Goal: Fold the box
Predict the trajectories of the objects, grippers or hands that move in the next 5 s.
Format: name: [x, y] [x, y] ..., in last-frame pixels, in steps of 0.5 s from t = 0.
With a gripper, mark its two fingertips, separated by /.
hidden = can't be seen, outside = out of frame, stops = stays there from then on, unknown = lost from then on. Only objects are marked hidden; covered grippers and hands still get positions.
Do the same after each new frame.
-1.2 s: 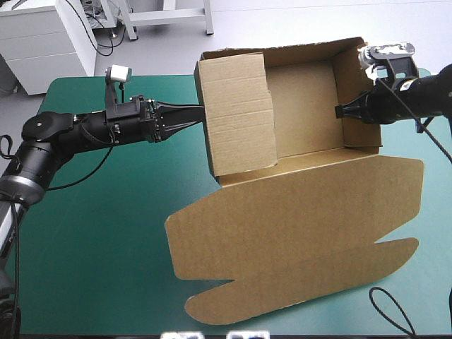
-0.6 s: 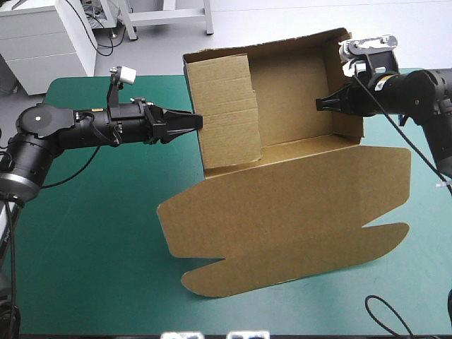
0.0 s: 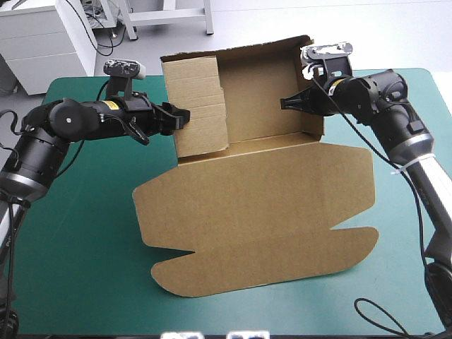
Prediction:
brown cardboard box: [251, 173] [243, 168] [238, 174] [245, 207] [246, 231] [247, 232] [251, 230] [253, 229] [253, 229] [253, 229] [270, 238]
left gripper: [188, 115]/[188, 119] [187, 114]/[187, 118] [177, 116]/[177, 120] [182, 137]/[184, 140] [189, 156]/[191, 158] [189, 159]/[191, 161] [189, 159]/[191, 161] [177, 145]/[180, 147] [145, 162]/[147, 165] [111, 228]/[113, 230] [97, 256]/[100, 258]
right gripper: [298, 100]/[302, 98] [292, 98]/[296, 97] [288, 103]/[292, 102] [291, 130]/[295, 129] [289, 149]/[293, 149] [286, 152]/[292, 151] [281, 154]/[290, 151] [279, 153]/[291, 150] [280, 156]/[292, 152] [278, 164]/[288, 159] [286, 159]/[292, 157]

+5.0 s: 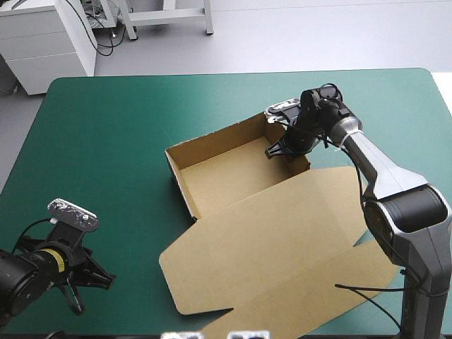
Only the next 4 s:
brown cardboard box: [270, 239] [311, 181] [370, 171] [381, 176] stops
left gripper: [97, 256]/[100, 258] [97, 256]/[100, 258] [98, 255]/[100, 257] [99, 253]/[101, 255] [99, 250]/[102, 252] [100, 248]/[103, 250] [104, 250]/[106, 252] [111, 258]/[113, 260] [115, 263]/[117, 265]
right gripper: [285, 160]/[291, 157] [339, 113]/[344, 111] [425, 115]/[430, 115] [436, 124]/[443, 124] [423, 113]/[430, 113] [409, 103]/[418, 102] [392, 126]/[402, 124] [370, 203]/[378, 198] [357, 247]/[364, 242]

